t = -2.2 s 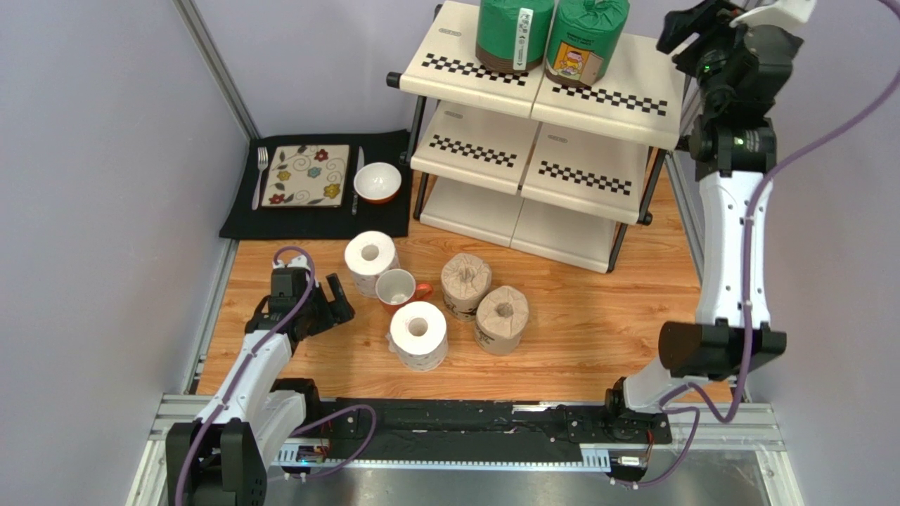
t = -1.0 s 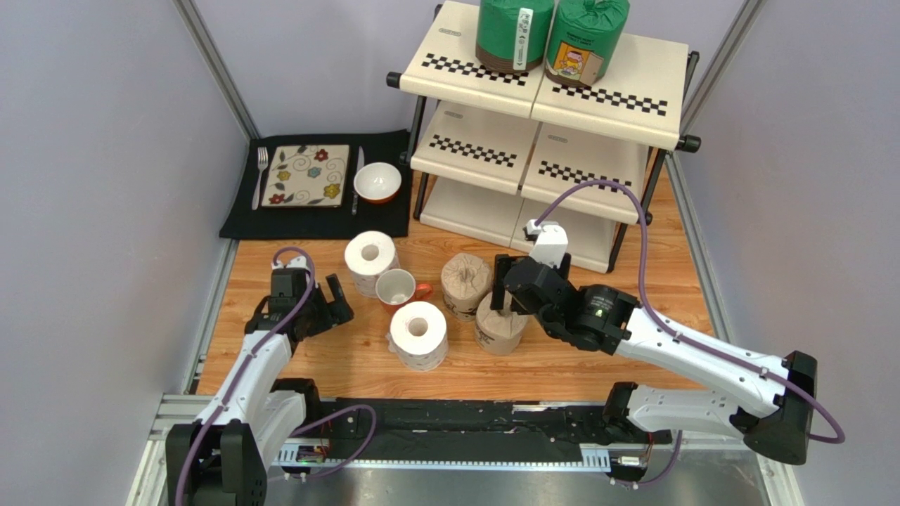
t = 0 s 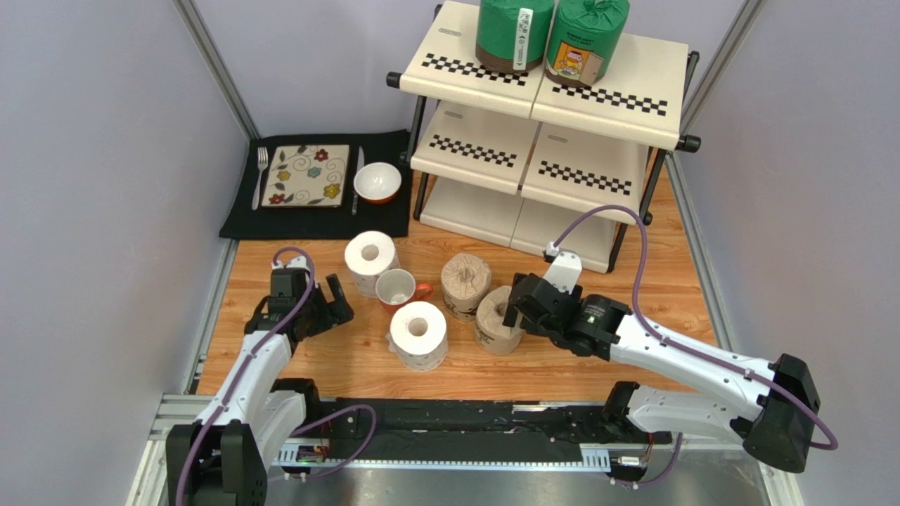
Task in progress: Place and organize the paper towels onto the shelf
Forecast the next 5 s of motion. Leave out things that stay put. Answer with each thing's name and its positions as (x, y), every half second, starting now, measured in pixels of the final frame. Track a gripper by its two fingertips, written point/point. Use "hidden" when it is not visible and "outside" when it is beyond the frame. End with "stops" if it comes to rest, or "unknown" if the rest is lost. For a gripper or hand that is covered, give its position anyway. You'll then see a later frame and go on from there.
brown wrapped paper roll: (501, 319) (501, 319) (499, 322) (507, 240) (504, 175) (507, 152) (497, 144) (495, 142) (494, 137) (489, 126) (489, 126)
robot's right gripper: (509, 311)/(545, 318) (509, 307)/(537, 313) (511, 314)/(520, 315) (521, 243)/(532, 243) (518, 171)/(530, 171) (520, 142)/(531, 143) (510, 138)/(521, 140) (505, 135)/(522, 138) (513, 129)/(538, 134) (509, 148)/(535, 151) (467, 262)/(506, 255)

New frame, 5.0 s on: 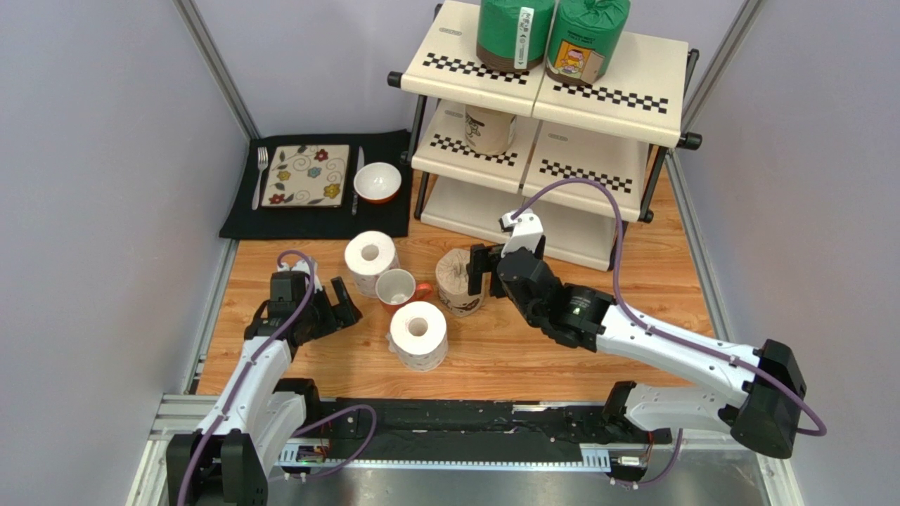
brown wrapped paper roll: (460, 281) (460, 281) (460, 281) (465, 276) (492, 235) (557, 177) (561, 156) (550, 149) stops
robot's left gripper: (328, 327)/(360, 314) (328, 327)/(360, 314) (328, 327)/(360, 314) (328, 327)/(360, 314) (328, 327)/(360, 314) (328, 327)/(360, 314) (328, 327)/(360, 314) (328, 327)/(360, 314) (328, 327)/(360, 314) (326, 303)/(359, 295) (339, 236)/(371, 231)
robot's right gripper: (468, 266)/(508, 260) (469, 270)/(506, 271) (461, 273)/(495, 275) (467, 274)/(479, 275) (504, 227)/(516, 228) (571, 176)/(584, 181) (573, 153)/(585, 158) (560, 137)/(587, 151) (560, 154)/(590, 163) (564, 209)/(597, 213) (595, 230)/(629, 240)

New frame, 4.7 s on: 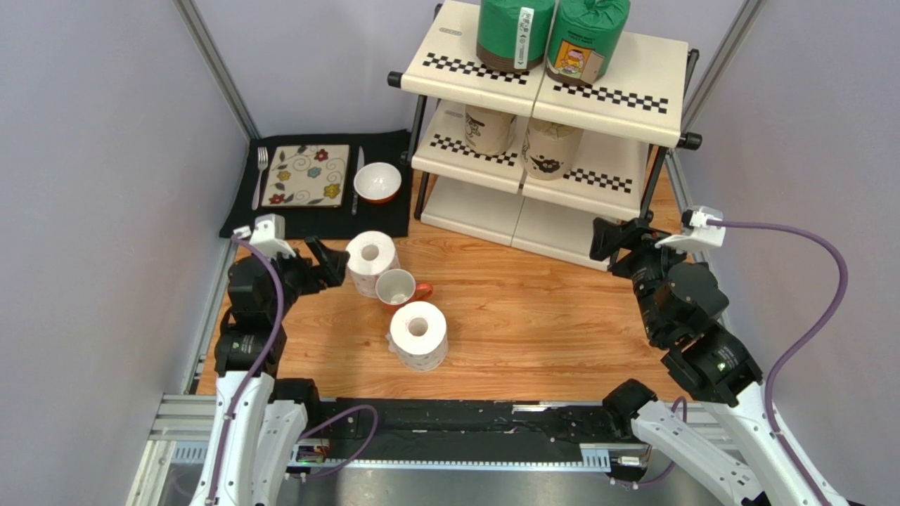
robot's left gripper: (312, 260)/(347, 253) (392, 212)/(425, 219) (445, 156)/(478, 170) (457, 115)/(490, 117) (450, 108)/(478, 101) (459, 98)/(483, 87) (464, 90)/(486, 78) (471, 94)/(492, 82) (476, 106)/(493, 95) stops
robot's right gripper: (596, 219)/(629, 228) (603, 239)/(635, 250) (605, 251)/(638, 263) stops

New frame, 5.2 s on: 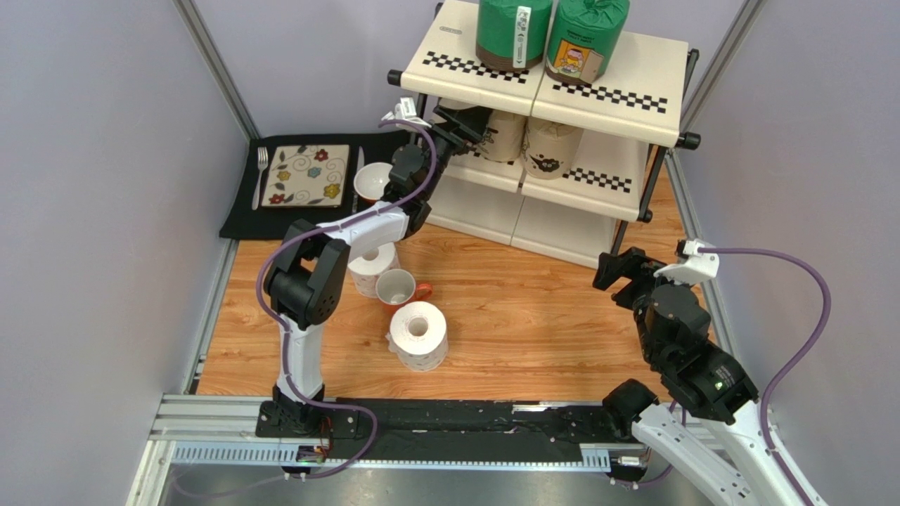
white paper roll: (418, 336) (418, 336) (418, 336) (418, 336) (418, 336) (418, 336) (418, 336) (433, 327) (514, 258) (550, 242) (545, 226)
robot's left gripper: (475, 114)/(493, 103) (451, 126)/(469, 115) (385, 182)/(412, 176) (351, 264)/(387, 260) (344, 274)/(381, 271) stops
robot's right gripper: (602, 255)/(639, 269) (605, 257)/(641, 271) (591, 252)/(628, 260) (476, 290)/(511, 281) (432, 303)/(466, 295) (413, 318)/(444, 308) (420, 322)/(448, 313) (439, 315)/(452, 311) (527, 253)/(540, 256) (559, 240)/(572, 244) (555, 222)/(567, 227)

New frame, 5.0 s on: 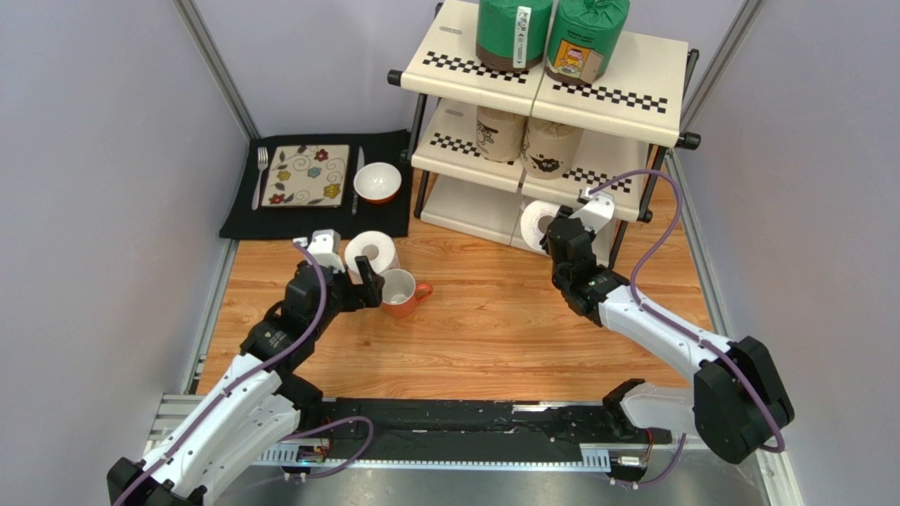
white paper roll: (546, 226) (543, 218) (543, 213) (548, 208) stops
white paper roll: (373, 263) (373, 263) (373, 263) (373, 263) (373, 263) (373, 263) (373, 263) (378, 258) (406, 241) (450, 216) (469, 206)
robot's left gripper: (345, 280)/(382, 278) (346, 276)/(384, 273) (345, 274)/(383, 272) (344, 273)/(381, 270) (327, 274)/(367, 265) (323, 260)/(360, 247) (333, 262)/(368, 249) (353, 254)/(367, 250) (378, 217)/(392, 212) (426, 206)/(440, 202) (450, 201)/(461, 196)
robot's right gripper: (555, 223)/(567, 228) (551, 218)/(562, 223) (542, 212)/(565, 221) (541, 202)/(567, 211) (557, 219)/(583, 226) (571, 242)/(598, 248) (575, 250)/(602, 256) (584, 256)/(611, 262) (586, 259)/(612, 267) (592, 263)/(617, 272) (597, 265)/(623, 274)

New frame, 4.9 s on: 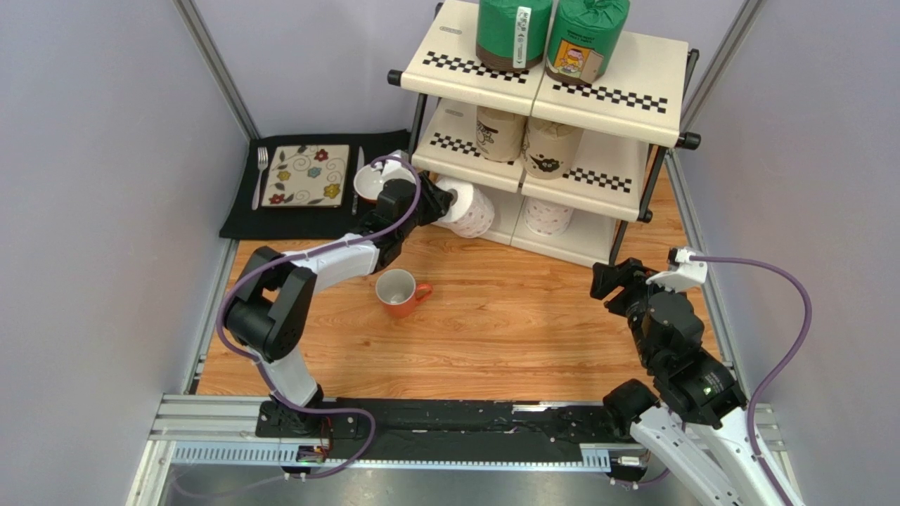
white paper roll: (464, 207) (483, 203) (493, 199) (499, 196) stops
robot's left gripper: (441, 199)/(453, 194) (467, 195)/(478, 190) (465, 192)/(481, 184) (460, 199)/(485, 187) (450, 201)/(475, 189) (418, 209)/(448, 206) (383, 228)/(418, 228) (375, 230)/(411, 230) stops
robot's right gripper: (596, 265)/(622, 274) (601, 268)/(627, 277) (601, 268)/(627, 278) (599, 268)/(625, 278) (599, 269)/(625, 279) (567, 275)/(595, 287) (545, 254)/(574, 274) (545, 220)/(566, 242) (542, 216)/(562, 237) (563, 197)/(581, 219) (557, 188)/(574, 210)

